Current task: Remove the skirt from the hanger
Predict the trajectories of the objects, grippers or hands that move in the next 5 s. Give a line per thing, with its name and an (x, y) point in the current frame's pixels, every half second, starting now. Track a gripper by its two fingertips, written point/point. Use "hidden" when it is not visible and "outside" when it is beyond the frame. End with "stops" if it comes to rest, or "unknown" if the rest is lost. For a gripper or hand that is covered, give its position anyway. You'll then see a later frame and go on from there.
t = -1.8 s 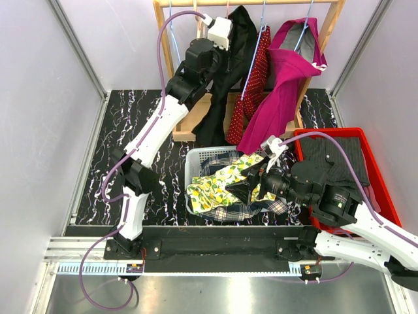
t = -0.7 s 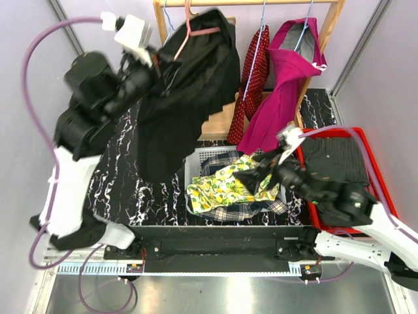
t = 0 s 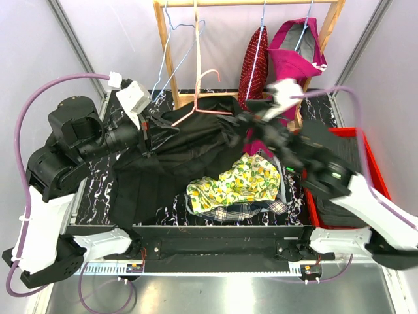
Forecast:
black skirt: (170, 156) (171, 160) (173, 164) (176, 162) (196, 156) (221, 158) (246, 164) (260, 171) (245, 180) (229, 188) (222, 195)
pink wire hanger: (191, 122) (187, 127) (188, 128) (187, 127) (186, 131) (184, 122) (180, 104) (180, 88) (190, 76) (200, 63) (208, 53)
robot's left gripper: (179, 128)/(179, 128) (174, 135)/(174, 135) (173, 137)/(173, 138) (174, 136)/(174, 136) (189, 137)/(190, 138) (182, 122)/(182, 123) (135, 110)/(135, 110) (175, 84)/(176, 84) (180, 66)/(181, 66) (199, 63)/(200, 63) (204, 47)/(204, 47)
robot's right gripper: (218, 115)/(245, 101) (216, 119)/(242, 107) (240, 119)/(246, 117) (226, 102)/(226, 102) (189, 97)/(189, 97) (233, 104)/(233, 104) (323, 78)/(323, 78) (240, 98)/(240, 98) (224, 156)/(224, 156) (234, 182)/(234, 182) (221, 189)/(221, 189)

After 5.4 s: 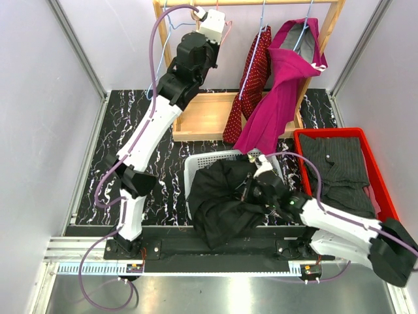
red polka-dot skirt: (250, 88) (250, 88) (250, 88) (250, 88) (247, 86) (239, 80) (220, 73) (205, 89) (200, 97) (202, 99) (215, 104)
blue wire hanger: (255, 51) (255, 51) (255, 51) (255, 51) (254, 50) (247, 47) (215, 37) (186, 43) (195, 52) (198, 54) (206, 59)
robot's left gripper: (209, 44)/(209, 44) (210, 49)/(210, 50) (191, 50)/(217, 58) (225, 34)/(255, 48) (240, 64)/(258, 73) (241, 65)/(241, 65) (192, 55)/(192, 55) (169, 66)/(169, 66) (177, 78)/(177, 78) (176, 77)/(176, 77) (184, 87)/(184, 87)
robot's right gripper: (232, 194)/(232, 194) (236, 194)/(239, 194) (234, 176)/(250, 174) (249, 162)/(269, 159) (255, 167)/(273, 163) (257, 168)/(273, 164) (245, 162)/(262, 157) (210, 145)/(216, 141) (201, 132)/(201, 128) (200, 126)/(199, 123) (193, 111)/(193, 111)

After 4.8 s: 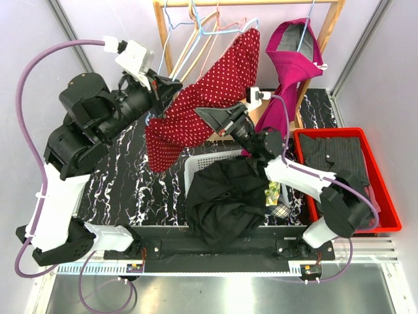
red polka-dot skirt: (202, 102) (245, 107) (277, 175) (257, 189) (247, 166) (247, 147) (238, 162) (230, 180) (229, 182) (231, 181) (232, 181)
blue wire hanger: (201, 58) (216, 62) (229, 50) (230, 37) (232, 40) (233, 46) (236, 46) (239, 46) (238, 51) (241, 50) (242, 49)
robot's left gripper: (181, 83)/(182, 83) (192, 87)/(192, 87) (214, 68)/(214, 68) (220, 52)/(220, 52) (221, 57)/(221, 57) (220, 65)/(220, 65) (205, 64)/(227, 73) (188, 65)/(215, 77) (201, 78)/(226, 94) (198, 76)/(223, 93) (190, 75)/(216, 92)
robot's right gripper: (196, 109)/(196, 108) (234, 114)/(234, 114) (272, 143)/(272, 143) (243, 154)/(243, 154) (231, 123)/(231, 123) (243, 100)/(243, 100) (226, 145)/(226, 145) (228, 181)/(228, 181) (214, 193)/(219, 194) (214, 153)/(235, 152) (267, 57)/(294, 61)

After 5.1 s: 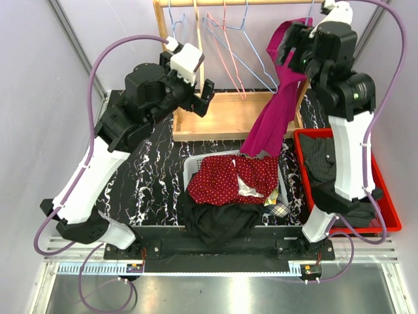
magenta pleated skirt: (285, 85) (285, 85) (285, 86) (285, 83) (290, 104) (296, 159) (288, 179) (271, 182) (264, 180) (263, 181) (250, 172)
blue wire hanger: (300, 44) (300, 44) (300, 44) (302, 40) (303, 55) (306, 121) (296, 151) (271, 144) (268, 145) (266, 145) (250, 133)
robot's left gripper: (187, 76)/(213, 93) (183, 80)/(210, 97) (183, 81)/(209, 98) (179, 80)/(206, 97) (173, 80)/(201, 97) (179, 84)/(204, 105) (199, 96)/(204, 128) (211, 105)/(209, 134) (215, 96)/(215, 118) (215, 105)/(215, 106) (224, 108)/(223, 110)
robot's right gripper: (278, 50)/(303, 56) (284, 40)/(306, 45) (299, 42)/(308, 44) (296, 41)/(296, 41) (307, 43)/(307, 43) (314, 132)/(314, 132) (291, 152)/(291, 152) (280, 145)/(280, 145) (276, 146)/(276, 146) (274, 144)/(274, 144) (256, 132)/(256, 132)

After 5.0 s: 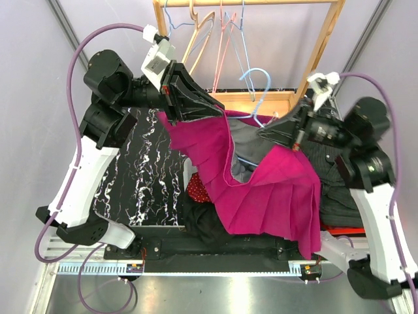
magenta pleated skirt: (251, 173) (222, 163) (266, 158) (255, 176) (252, 174) (252, 169) (246, 161) (246, 160) (245, 160) (244, 165) (245, 173)
blue wire hanger: (251, 133) (228, 119) (272, 126) (257, 140) (255, 135) (258, 130) (257, 122) (260, 120) (259, 120) (257, 123) (253, 131)
robot's left gripper: (224, 108)/(223, 110) (233, 113)/(233, 115) (208, 108)/(208, 118) (202, 87)/(208, 122) (206, 109)/(208, 127) (204, 124)/(204, 125) (201, 126)/(201, 126) (202, 125)/(202, 126) (201, 126)/(201, 127) (200, 118)/(201, 130) (205, 115)/(205, 141)
robot's right gripper: (256, 132)/(256, 132) (224, 116)/(224, 116) (279, 128)/(279, 128) (253, 140)/(253, 140) (257, 139)/(257, 139) (253, 132)/(258, 124) (247, 129)/(256, 116) (270, 146)/(290, 120) (261, 129)/(278, 104) (255, 119)/(255, 118) (249, 127)/(249, 127)

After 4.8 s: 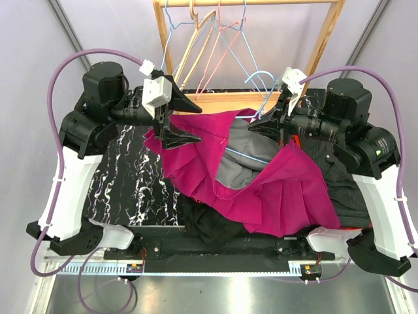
magenta pleated skirt: (243, 173) (248, 173) (242, 170) (229, 160) (221, 154) (224, 161) (226, 168) (230, 192) (230, 186) (233, 199) (236, 205)
blue wire hanger: (253, 130) (252, 133) (250, 133) (243, 135) (249, 124) (284, 139) (331, 159) (320, 97) (312, 66) (301, 47) (283, 48)
robot's left gripper: (202, 111)/(202, 138) (211, 113)/(211, 132) (213, 115)/(213, 115) (213, 104)/(213, 104) (214, 91)/(214, 91) (206, 101)/(206, 101) (208, 104)/(208, 104) (228, 147)/(228, 147) (216, 120)/(216, 120) (215, 179)/(215, 179) (221, 175)/(225, 187)
robot's right gripper: (249, 126)/(249, 126) (248, 130)/(248, 130) (244, 133)/(244, 133) (238, 134)/(238, 134) (205, 107)/(205, 107) (261, 129)/(261, 129) (329, 147)/(329, 147) (312, 81)/(312, 81) (312, 58)/(312, 58) (299, 30)/(299, 30) (280, 37)/(280, 37)

